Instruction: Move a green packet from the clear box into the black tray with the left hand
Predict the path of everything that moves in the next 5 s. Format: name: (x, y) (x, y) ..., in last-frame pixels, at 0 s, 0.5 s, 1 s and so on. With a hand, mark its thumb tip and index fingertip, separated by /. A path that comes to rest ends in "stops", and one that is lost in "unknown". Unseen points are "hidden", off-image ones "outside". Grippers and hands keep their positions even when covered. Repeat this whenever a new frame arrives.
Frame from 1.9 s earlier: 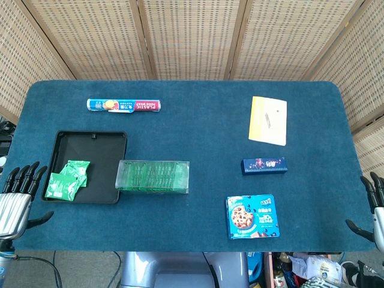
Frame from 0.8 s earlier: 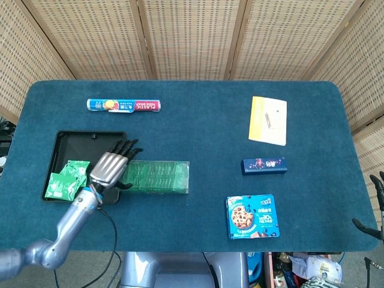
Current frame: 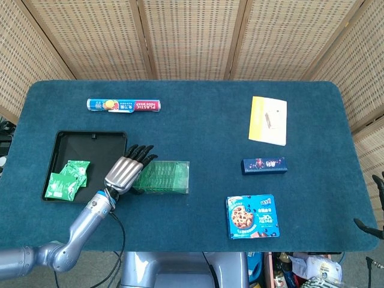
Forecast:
clear hinged box lid: (152, 175) (152, 175) (153, 172) (152, 170) (152, 163) (153, 155) (154, 148) stops
left hand: (143, 191)/(157, 156) (143, 190)/(156, 155) (143, 185)/(155, 158) (144, 181)/(154, 158) (140, 169)/(147, 145) (134, 155)/(139, 133) (130, 148)/(133, 126) (128, 148)/(131, 121) (125, 143)/(133, 117) (137, 164)/(144, 157) (145, 172)/(152, 165)

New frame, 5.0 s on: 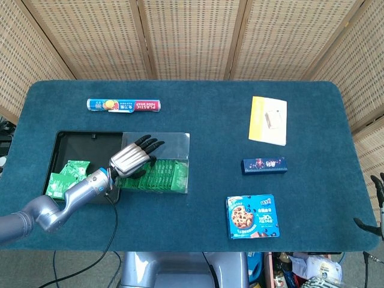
green packet: (154, 176) (154, 176) (154, 176) (154, 176) (154, 176) (154, 176) (154, 176) (154, 176) (154, 173) (152, 169) (151, 158)
left hand: (145, 172)/(152, 165) (147, 172)/(153, 165) (145, 170)/(151, 165) (147, 169)/(152, 164) (149, 171)/(155, 166) (151, 171)/(155, 167) (152, 170)/(155, 168) (153, 170)/(155, 168) (152, 169)/(155, 166) (149, 162)/(151, 160) (139, 152)/(141, 149)

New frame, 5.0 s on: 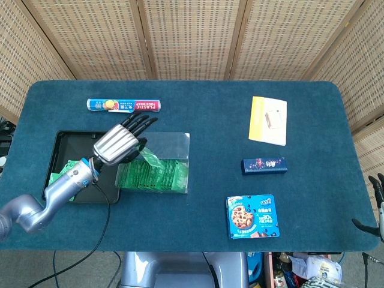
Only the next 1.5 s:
green packet: (151, 158) (98, 151) (76, 159) (69, 159)
left hand: (139, 152)/(141, 149) (84, 148)/(86, 144) (60, 164)/(65, 141) (56, 167)/(54, 130)
right hand: (352, 220)/(369, 176) (347, 221)/(361, 177) (344, 221)/(357, 178) (343, 221)/(355, 177)

